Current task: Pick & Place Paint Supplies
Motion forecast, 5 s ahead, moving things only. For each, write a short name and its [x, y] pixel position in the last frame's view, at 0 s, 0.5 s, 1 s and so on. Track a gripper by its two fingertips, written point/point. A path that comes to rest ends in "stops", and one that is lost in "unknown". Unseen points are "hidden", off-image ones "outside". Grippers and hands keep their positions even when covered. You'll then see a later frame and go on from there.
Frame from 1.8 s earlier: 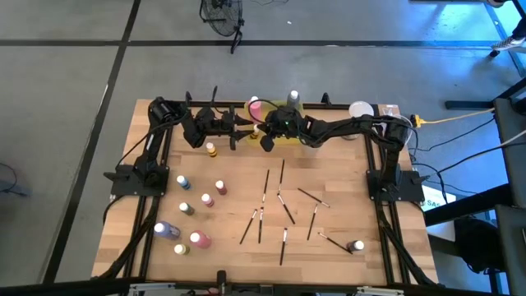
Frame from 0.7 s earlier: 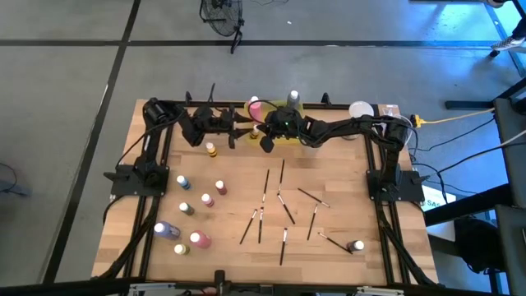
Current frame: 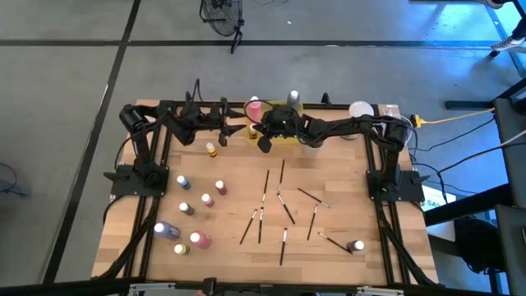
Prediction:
robot's left gripper: [247, 117]/[247, 126] [243, 117]/[241, 126] [235, 127]/[230, 137] [234, 145]/[227, 156] [238, 151]/[230, 161] [253, 153]/[253, 167] [243, 165]/[245, 178] [244, 175]/[246, 188] [246, 173]/[247, 186] [256, 163]/[257, 175] [259, 159]/[260, 171]
robot's right gripper: [254, 126]/[254, 126] [255, 130]/[255, 130] [276, 154]/[276, 153] [305, 177]/[303, 168] [319, 212]/[313, 198] [328, 209]/[325, 193] [330, 201]/[332, 190] [325, 193]/[328, 183] [342, 191]/[347, 183] [335, 200]/[338, 193] [334, 212]/[336, 205]

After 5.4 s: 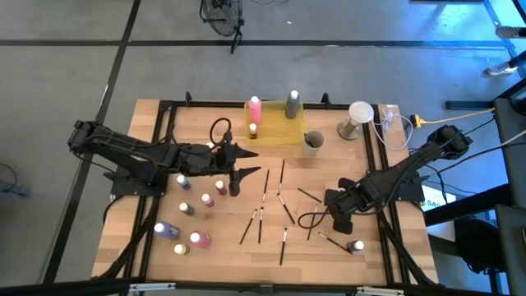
black paintbrush: [314, 197] [314, 197] [314, 197] [314, 197] [314, 197] [313, 198] [311, 201] [311, 201] [305, 197] [293, 195] [290, 188]
robot's left gripper: [259, 156]/[261, 168] [254, 147]/[258, 158] [256, 145]/[260, 156] [257, 145]/[260, 156] [258, 157]/[260, 168] [258, 163]/[259, 175] [261, 174]/[259, 186] [259, 171]/[258, 184] [256, 176]/[254, 188] [266, 184]/[262, 191] [272, 175]/[270, 180]
robot's right gripper: [334, 214]/[335, 208] [330, 212]/[331, 205] [329, 209]/[330, 203] [329, 211]/[331, 204] [329, 210]/[330, 205] [329, 209]/[330, 206] [329, 208]/[329, 208] [329, 207]/[329, 207] [326, 205]/[326, 205] [311, 207]/[311, 207] [303, 195]/[303, 195]

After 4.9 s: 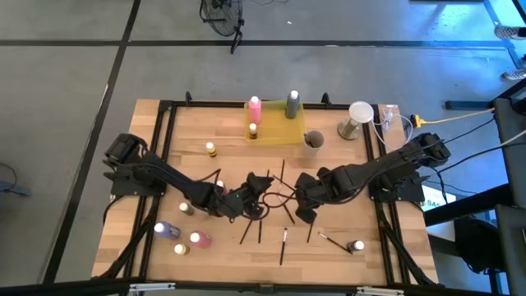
black paintbrush: [290, 187] [289, 190] [288, 191] [288, 192] [288, 188] [287, 192] [285, 195] [284, 199] [281, 195] stops
robot's left gripper: [274, 178]/[271, 183] [273, 172]/[270, 176] [276, 173]/[274, 177] [275, 176]/[275, 176] [274, 175]/[274, 175] [275, 178]/[275, 178] [286, 197]/[286, 198] [292, 202]/[292, 202] [292, 197]/[292, 198] stops
robot's right gripper: [305, 198]/[305, 198] [294, 193]/[294, 193] [292, 195]/[292, 195] [292, 195]/[292, 195] [291, 196]/[293, 191] [303, 210]/[306, 198] [301, 221]/[304, 208] [296, 210]/[301, 197] [295, 194]/[304, 182] [285, 193]/[291, 182] [282, 197]/[287, 186]

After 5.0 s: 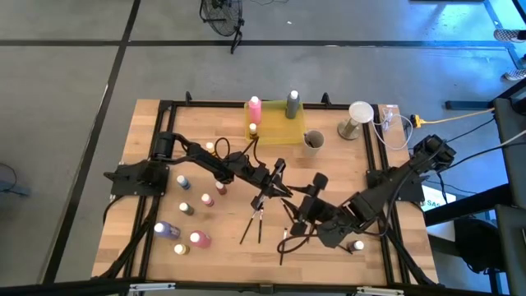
black paintbrush: [280, 193] [282, 193] [300, 191] [325, 178] [344, 161] [341, 149] [321, 148] hidden hidden hidden [313, 136]
robot's left gripper: [292, 196]/[292, 196] [292, 196]/[292, 197] [293, 193]/[290, 198] [293, 190]/[287, 198] [294, 188]/[288, 196] [295, 183]/[289, 191] [291, 190]/[284, 198] stops
robot's right gripper: [282, 197]/[287, 186] [283, 191]/[284, 190] [286, 193]/[286, 191] [333, 168]/[334, 167] [337, 154]/[338, 154] [336, 144]/[337, 144] [319, 140]/[320, 139] [318, 129]/[319, 128] [316, 129]/[317, 128] [313, 131]/[314, 130] [311, 132]/[314, 130]

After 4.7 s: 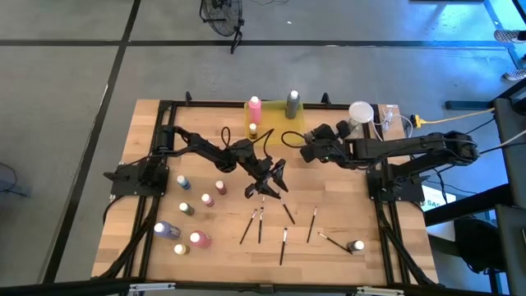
robot's left gripper: [287, 192]/[281, 198] [287, 192]/[281, 198] [288, 189]/[281, 196] [288, 190]/[281, 196] [287, 191]/[281, 197] [286, 192]/[280, 198] [283, 188]/[276, 192] [271, 172]/[267, 180] [249, 172]/[248, 181] [244, 177]/[246, 183] [249, 183]/[251, 188]
robot's right gripper: [312, 132]/[314, 130] [304, 135]/[306, 133] [292, 185]/[292, 182] [296, 195]/[295, 191] [297, 198]/[296, 193] [296, 191]/[296, 178] [301, 194]/[301, 179] [302, 196]/[302, 181] [304, 196]/[303, 181] stops

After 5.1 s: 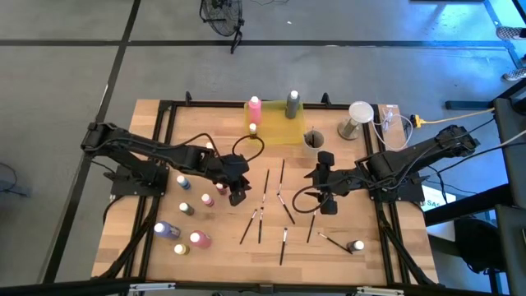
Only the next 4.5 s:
robot's left gripper: [249, 183]/[251, 188] [247, 188]/[249, 193] [257, 205]/[258, 209] [258, 214]/[259, 217] [256, 214]/[259, 219] [252, 207]/[257, 212] [252, 208]/[257, 213] [251, 209]/[256, 214] stops
robot's right gripper: [305, 193]/[305, 178] [304, 196]/[304, 181] [307, 205]/[306, 190] [314, 209]/[312, 195] [316, 214]/[314, 199] stops

